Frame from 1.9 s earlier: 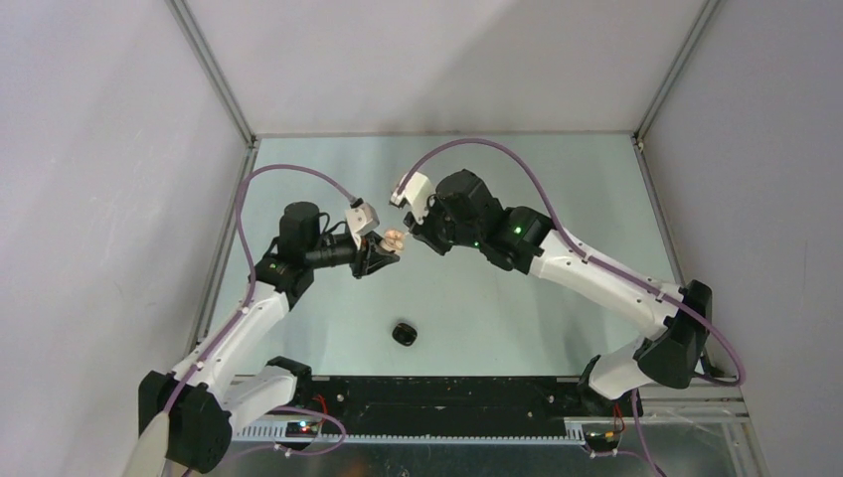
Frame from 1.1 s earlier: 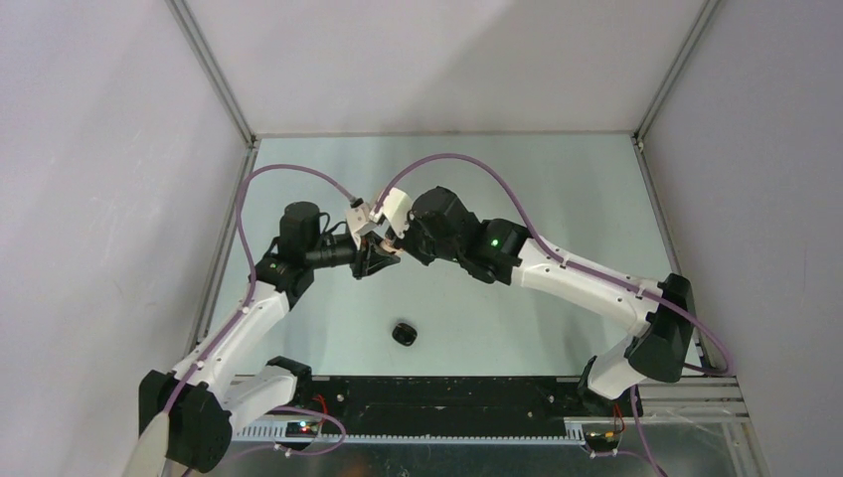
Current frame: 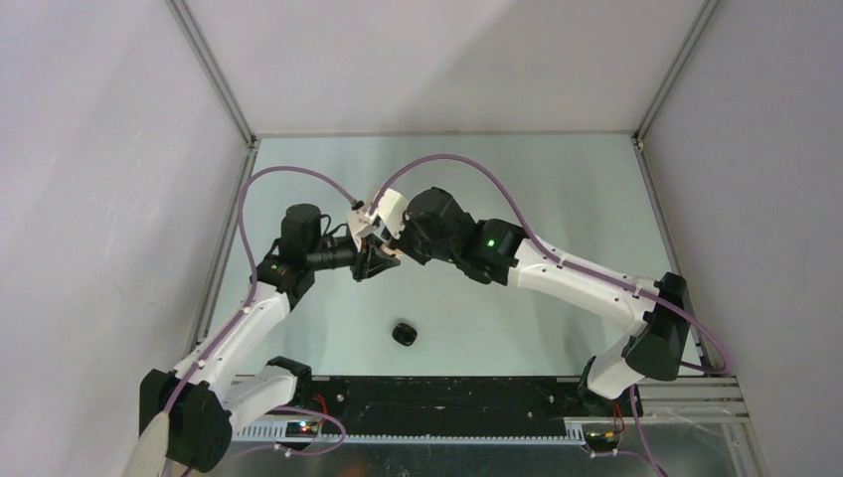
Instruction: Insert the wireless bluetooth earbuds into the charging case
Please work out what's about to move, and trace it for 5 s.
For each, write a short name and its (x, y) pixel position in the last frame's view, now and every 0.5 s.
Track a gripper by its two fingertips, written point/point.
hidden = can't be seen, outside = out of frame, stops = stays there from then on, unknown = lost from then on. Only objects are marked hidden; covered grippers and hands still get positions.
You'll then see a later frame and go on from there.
robot's right gripper: (399, 240)/(401, 236) (400, 242)/(402, 237) (399, 243)/(401, 238) (401, 240)/(403, 236) (405, 242)/(406, 238) (404, 246)/(405, 242) (404, 245)/(406, 241) (401, 248)/(403, 244) (399, 252)/(401, 247) (394, 259)/(397, 249) (409, 248)/(417, 226)

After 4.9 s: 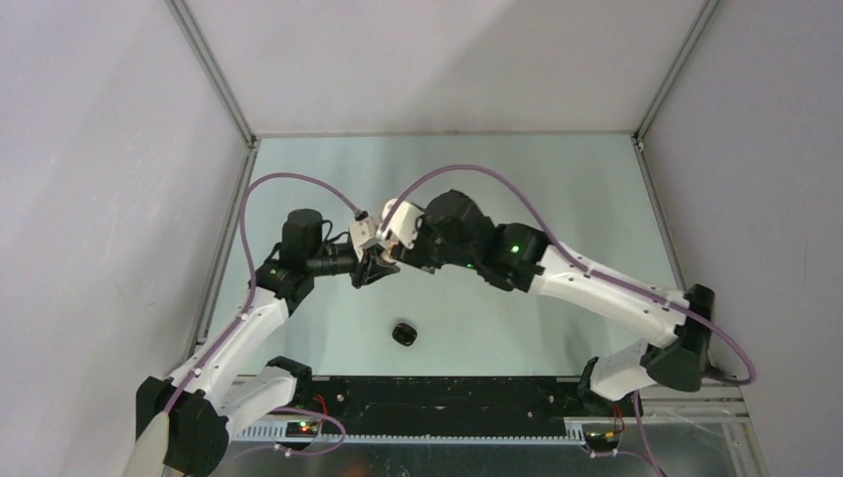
beige charging case: (393, 253) (394, 258) (395, 268) (395, 276) (394, 282) (392, 285) (391, 288) (393, 282) (394, 267) (396, 248) (396, 240)
beige earbud: (390, 254) (392, 260) (394, 270) (393, 279) (392, 285) (391, 287) hidden hidden hidden hidden hidden
robot's left gripper: (397, 260)/(400, 268) (397, 265)/(399, 274) (399, 274)/(400, 284) (399, 284)/(399, 294) (399, 289)/(398, 299) (397, 290)/(397, 300) (397, 290)/(397, 300) (398, 283)/(398, 293) (397, 265)/(399, 274) (397, 252)/(400, 259) (396, 251)/(400, 256)
robot's right gripper: (406, 251)/(414, 229) (445, 243)/(456, 214) (429, 240)/(438, 209) (406, 258)/(418, 223) (415, 250)/(431, 216) (402, 272)/(413, 235) (404, 283)/(411, 244) (424, 252)/(437, 216) (489, 193)/(517, 163) (502, 211)/(530, 182) (490, 231)/(512, 202)

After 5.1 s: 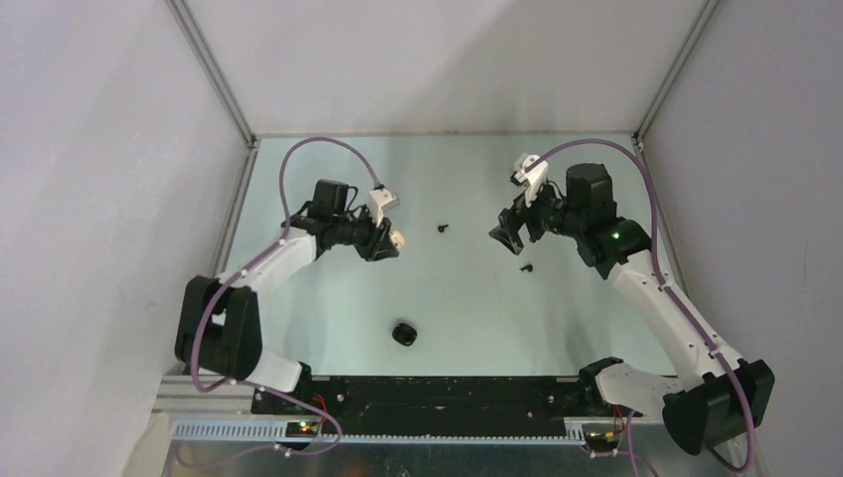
beige charging case: (396, 240) (381, 231) (370, 232) (352, 231) (354, 231) (356, 231) (359, 232) (362, 227) (361, 203) (352, 193) (346, 202)
robot's left gripper: (394, 247)/(398, 252) (378, 242)/(383, 244) (372, 246)/(378, 247) (354, 243)/(359, 241) (355, 243)/(361, 241) (357, 243)/(362, 241) (358, 244)/(363, 241) (365, 244)/(370, 242) (365, 221)/(370, 219) (351, 203)/(356, 199) (349, 214)/(357, 207)

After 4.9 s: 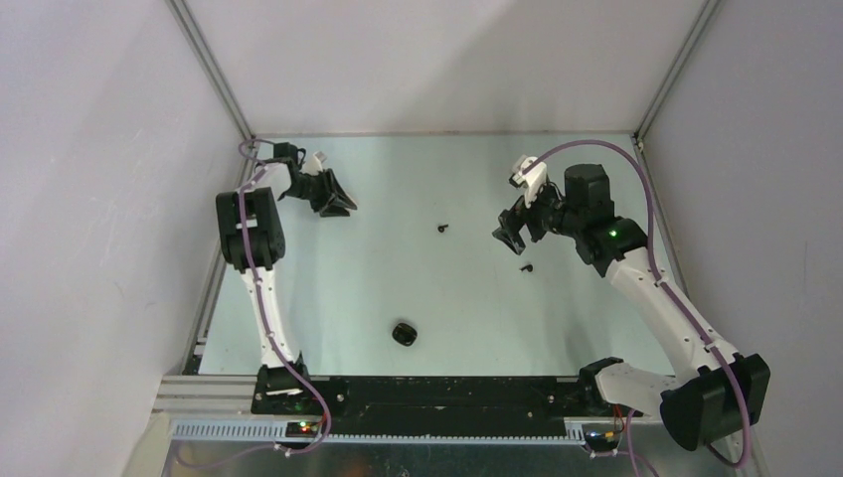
robot's left gripper: (350, 213)/(357, 207) (339, 220)/(360, 203) (301, 184)/(333, 182) (289, 211)/(325, 228) (299, 232)/(333, 255) (301, 232)/(334, 256) (294, 225)/(330, 245) (297, 225)/(333, 244) (305, 229)/(339, 250) (311, 231)/(343, 252) (320, 233)/(349, 255)
robot's right gripper: (494, 232)/(517, 202) (494, 232)/(518, 202) (507, 221)/(536, 190) (444, 285)/(450, 243) (417, 319)/(422, 283) (400, 340)/(408, 307) (404, 342)/(413, 316) (409, 339)/(417, 317) (405, 344)/(408, 332) (409, 327)/(410, 321) (410, 321)/(411, 320)

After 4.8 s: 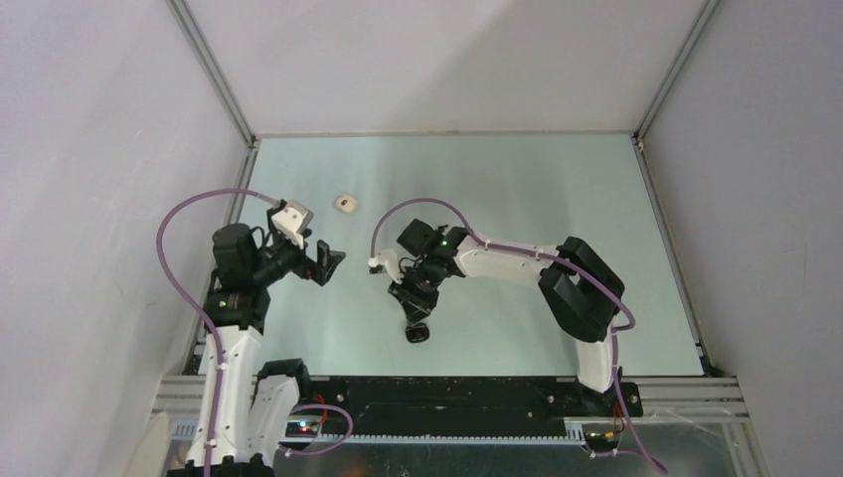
robot's left gripper: (313, 231)/(344, 252) (325, 234)/(353, 257) (323, 233)/(352, 256) (322, 233)/(351, 256) (275, 218)/(316, 225) (265, 218)/(307, 219) (269, 217)/(311, 220) (270, 216)/(312, 220) (271, 217)/(313, 220) stops
robot's right gripper: (410, 323)/(411, 319) (419, 326)/(420, 307) (436, 337)/(434, 318) (440, 364)/(435, 347) (432, 359)/(429, 341) (426, 333)/(428, 314) (417, 342)/(418, 313) (412, 346)/(410, 314) (416, 340)/(415, 306) (417, 334)/(417, 306) (421, 334)/(419, 312)

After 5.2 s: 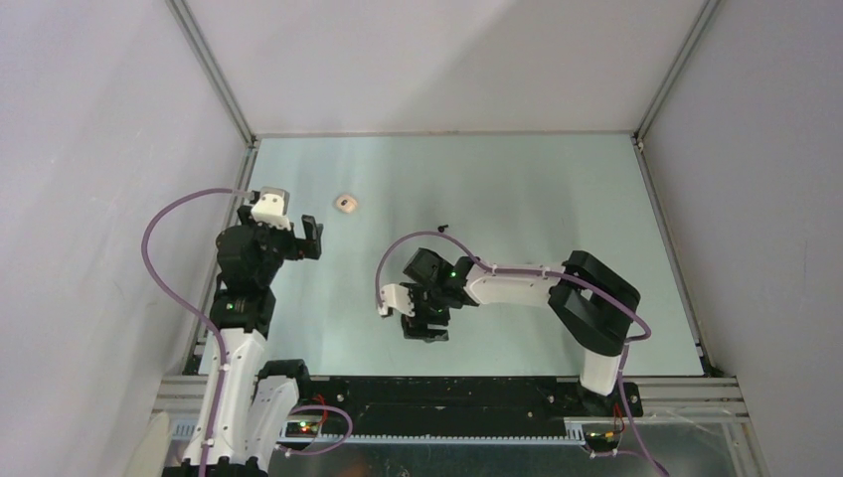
black charging case: (421, 324) (421, 323) (418, 323) (420, 319) (424, 300) (421, 293) hidden hidden hidden hidden (391, 296)
robot's left gripper: (280, 218)/(321, 224) (284, 220)/(323, 228) (284, 220)/(324, 228) (289, 221)/(328, 229) (323, 236)/(353, 251) (375, 264)/(381, 290) (388, 290)/(381, 312) (394, 287)/(392, 307) (398, 294)/(396, 308) stops
robot's right gripper: (427, 339)/(424, 310) (424, 338)/(419, 303) (417, 339)/(412, 309) (417, 333)/(413, 313) (415, 299)/(413, 276) (423, 286)/(421, 262) (417, 292)/(414, 269) (408, 298)/(404, 276) (405, 304)/(400, 283) (404, 304)/(400, 283) (411, 315)/(405, 274)

